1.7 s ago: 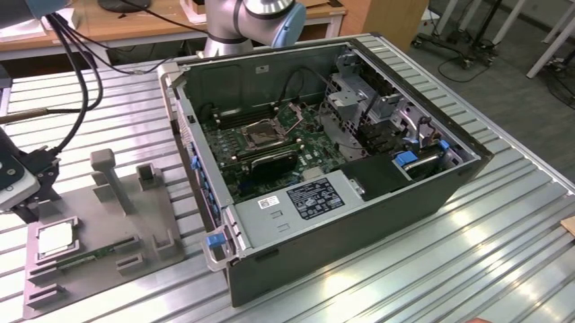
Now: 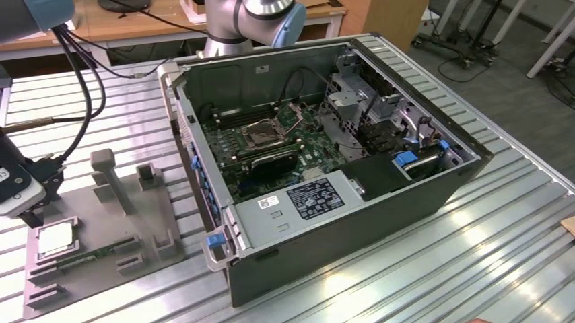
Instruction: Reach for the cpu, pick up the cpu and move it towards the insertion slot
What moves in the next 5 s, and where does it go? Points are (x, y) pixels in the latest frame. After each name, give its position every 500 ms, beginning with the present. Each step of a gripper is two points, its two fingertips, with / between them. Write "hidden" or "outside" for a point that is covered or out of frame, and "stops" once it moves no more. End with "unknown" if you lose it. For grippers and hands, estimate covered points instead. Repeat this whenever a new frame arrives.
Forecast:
black two-finger gripper: (36, 227)/(41, 225) (36, 227)/(41, 226) (36, 228)/(41, 226) (37, 228)/(42, 226) (37, 228)/(42, 227) (37, 229)/(42, 227) (38, 230)/(43, 228) (40, 232)/(45, 230) (42, 234)/(47, 232) stops

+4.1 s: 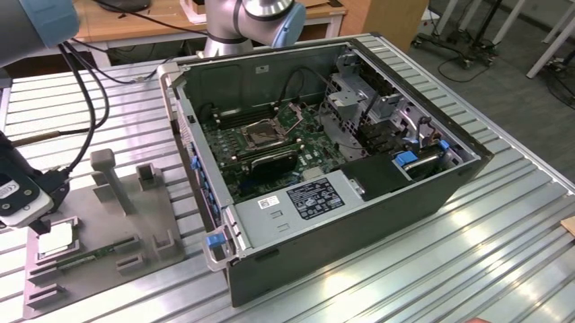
black two-finger gripper: (42, 234)/(48, 232) (43, 236)/(48, 234) (45, 237)/(50, 235) (46, 238)/(51, 236) (47, 239)/(52, 237) (48, 240)/(53, 238) (48, 240)/(53, 238) (47, 240)/(54, 238) (45, 241)/(55, 237) stops

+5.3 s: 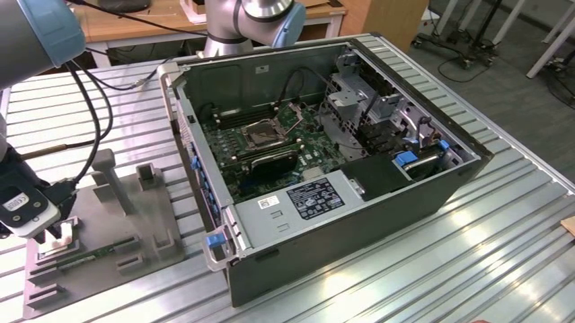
black two-finger gripper: (41, 242)/(59, 237) (38, 244)/(63, 236) (35, 245)/(66, 235) (32, 247)/(69, 235) (30, 248)/(71, 234) (31, 248)/(72, 235) stops

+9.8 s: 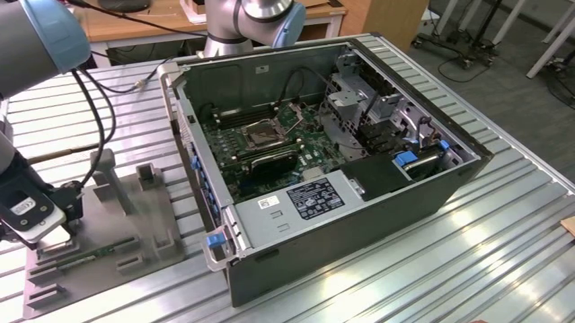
silver square CPU: (52, 235) (49, 231) (46, 228) (43, 226) (43, 226) (43, 226) (42, 225) (40, 223) stops
black two-finger gripper: (33, 248)/(73, 235) (30, 245)/(70, 232) (27, 243)/(67, 229) (23, 240)/(65, 227) (23, 240)/(65, 227) (23, 240)/(65, 227) (23, 240)/(64, 226) (21, 238)/(63, 225) stops

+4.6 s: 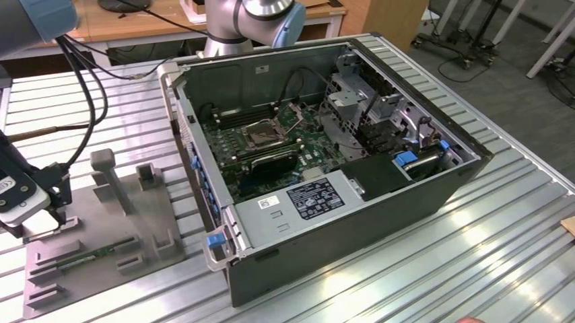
silver square CPU: (39, 222) (38, 221) (37, 220) (34, 217) (31, 215) (31, 214) (30, 213) (27, 210) (22, 205) (20, 203) (19, 202)
black two-finger gripper: (20, 237)/(62, 223) (19, 236)/(61, 223) (17, 235)/(60, 221) (14, 233)/(58, 219) (11, 230)/(56, 216) (11, 230)/(56, 215) (9, 229)/(55, 214) (6, 226)/(52, 212) (2, 222)/(49, 208) stops

